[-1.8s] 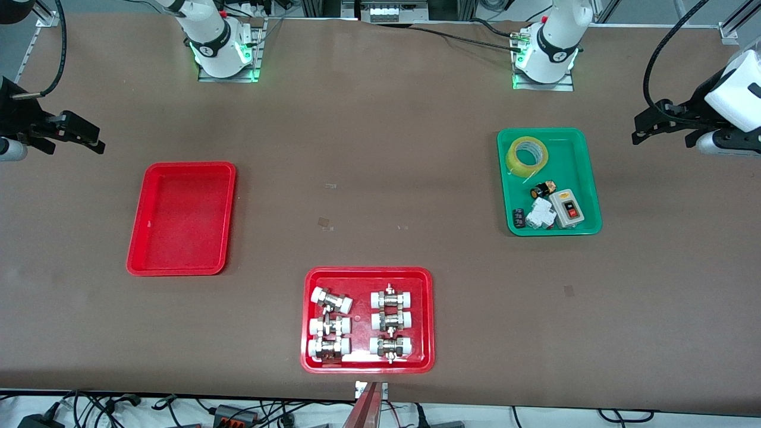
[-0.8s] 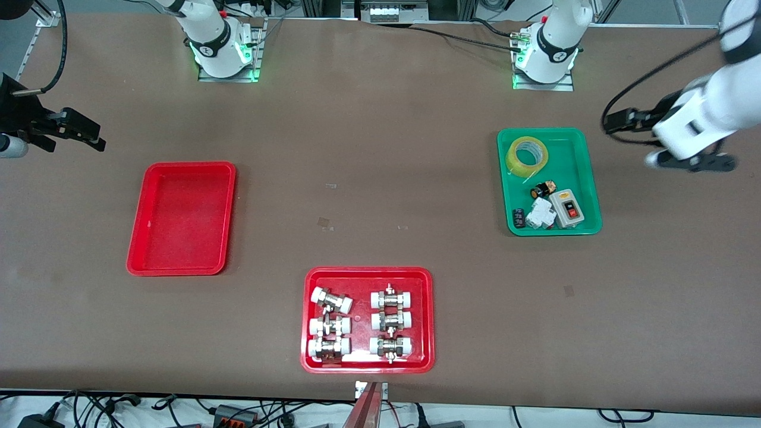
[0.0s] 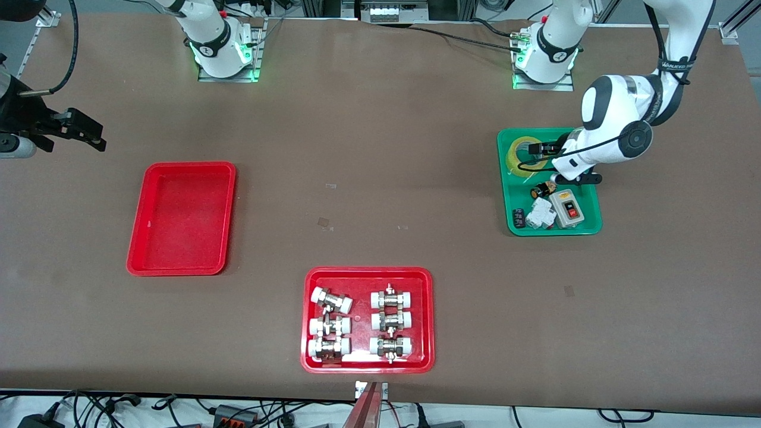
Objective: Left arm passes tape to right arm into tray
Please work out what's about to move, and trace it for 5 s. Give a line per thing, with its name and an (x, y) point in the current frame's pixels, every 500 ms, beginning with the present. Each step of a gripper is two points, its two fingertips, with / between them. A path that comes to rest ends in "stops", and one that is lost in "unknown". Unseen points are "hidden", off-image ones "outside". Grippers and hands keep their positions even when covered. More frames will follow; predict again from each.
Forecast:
yellow tape roll: (527, 156) (527, 156) (524, 155) (481, 155) (438, 155) (384, 160) (317, 171) (283, 181) (278, 185) stops
robot's left gripper: (531, 151)/(560, 150) (526, 152)/(550, 151) (534, 154)/(541, 153) (538, 160)/(545, 160) (481, 151)/(488, 151) (396, 158)/(403, 157) (329, 166)/(336, 164) (290, 176)/(297, 174) (288, 179)/(295, 177) stops
robot's right gripper: (52, 147)/(101, 147) (55, 144)/(103, 144) (62, 144)/(109, 142) (59, 146)/(105, 145) (66, 150)/(111, 149) (106, 165)/(149, 162) (136, 166)/(178, 159) (191, 166)/(224, 156) (226, 168)/(253, 157) (237, 185)/(262, 173) (248, 194)/(269, 179)

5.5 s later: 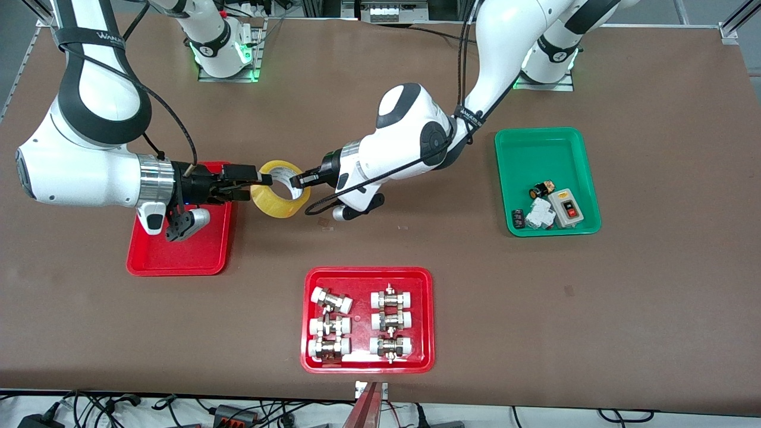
yellow tape roll: (281, 189) (281, 189) (279, 191) (267, 201) (250, 210) (202, 215) (184, 216) (184, 216) (183, 216) (179, 217) (177, 218)
robot's left gripper: (290, 183)/(297, 181) (291, 183)/(298, 181) (291, 184)/(298, 181) (294, 184)/(317, 177) (391, 190)/(426, 184) (473, 179)/(511, 182) (534, 161)/(574, 169) (602, 154)/(645, 169) (642, 138)/(692, 148) (633, 136)/(683, 139) (635, 137)/(685, 143)
robot's right gripper: (249, 195)/(270, 181) (258, 193)/(271, 183) (259, 193)/(271, 183) (258, 194)/(270, 184) (228, 213)/(238, 208) (171, 216)/(179, 214) (168, 215)/(173, 212) (173, 215)/(179, 212) (168, 215)/(177, 210) (155, 214)/(170, 206) (135, 224)/(163, 218)

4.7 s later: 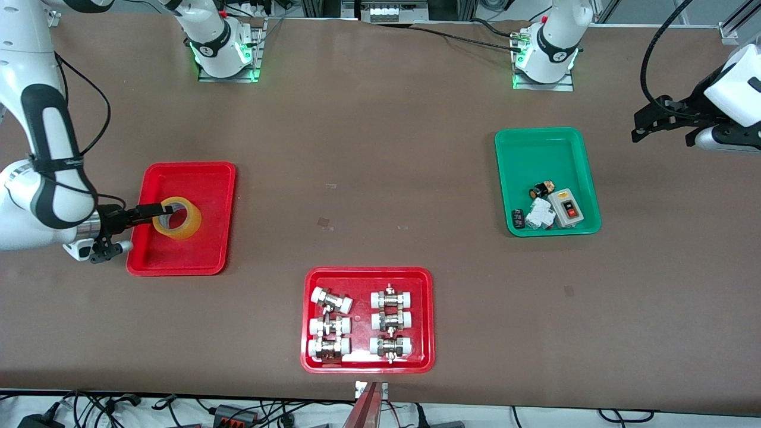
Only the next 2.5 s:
robot's left gripper: (635, 137)/(685, 141) (637, 139)/(687, 144) (636, 140)/(686, 145) (638, 139)/(688, 145) (657, 140)/(706, 146) (649, 140)/(699, 147)
robot's right gripper: (149, 218)/(169, 209) (119, 224)/(152, 220) (64, 204)/(106, 202) (56, 191)/(99, 193) (11, 216)/(63, 218) (27, 188)/(77, 189)

